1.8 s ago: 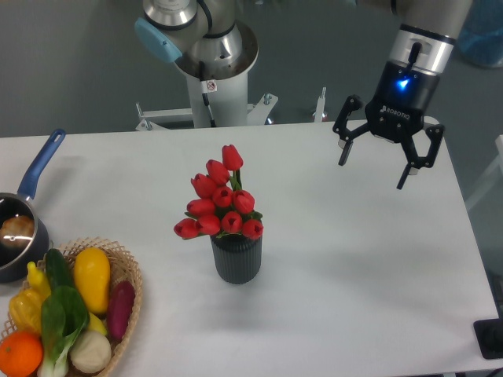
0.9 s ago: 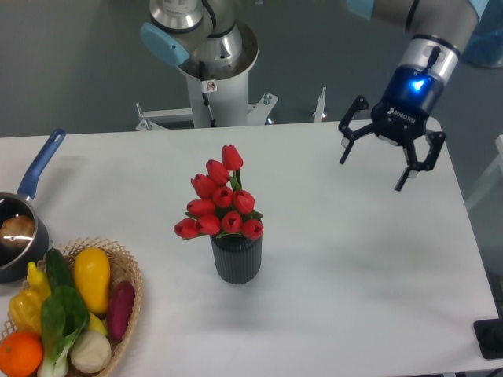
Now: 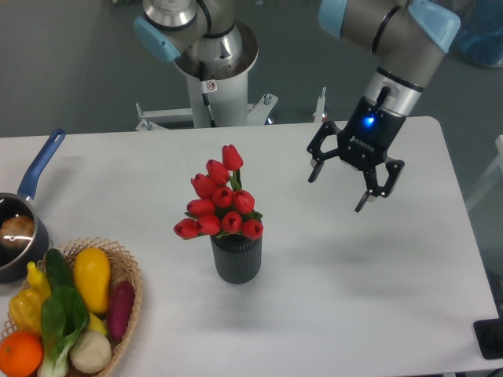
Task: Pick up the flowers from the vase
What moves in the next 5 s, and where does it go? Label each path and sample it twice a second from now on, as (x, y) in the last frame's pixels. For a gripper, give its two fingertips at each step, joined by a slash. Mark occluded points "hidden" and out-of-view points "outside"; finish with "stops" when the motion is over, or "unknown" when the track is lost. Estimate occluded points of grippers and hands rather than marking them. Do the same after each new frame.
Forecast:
gripper: (353, 210)/(310, 183) (322, 225)/(285, 194) (300, 234)/(269, 200) (281, 236)/(254, 201) (274, 228)/(247, 192) (259, 228)/(231, 192) (252, 229)/(224, 192) (247, 232)/(219, 194) (255, 231)/(226, 194) (253, 234)/(226, 197) (252, 234)/(225, 198)

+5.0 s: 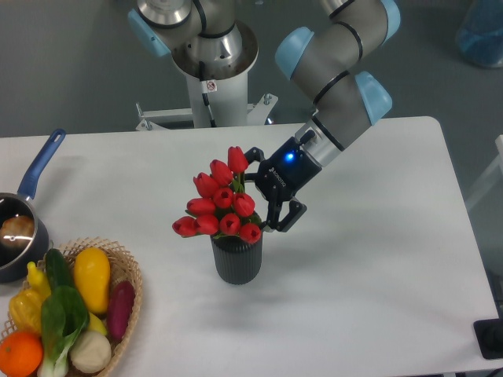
red tulip bouquet: (222, 205) (221, 205) (220, 205) (218, 204) (220, 204) (222, 206) (224, 206) (226, 203) (225, 199) (227, 195) (231, 189)
gripper: (252, 234)/(225, 198) (247, 236)/(220, 199) (244, 238)/(218, 200) (243, 237)/(219, 203) (241, 234)/(225, 212) (241, 232)/(229, 215) (240, 233)/(226, 215) (242, 230)/(228, 213) (241, 225)/(228, 208) stops

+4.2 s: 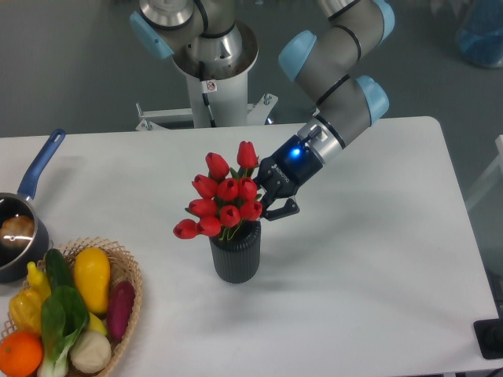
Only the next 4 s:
red tulip bouquet: (225, 199) (228, 193) (232, 187) (236, 181) (239, 168) (242, 155) (244, 142) (253, 131) (288, 120)
gripper: (240, 225)/(227, 210) (239, 225)/(226, 210) (243, 221)/(229, 205) (247, 215)/(231, 200) (249, 203)/(233, 188) (248, 192)/(231, 176) (246, 178)/(228, 161) (252, 172)/(233, 154) (288, 160)/(268, 143)

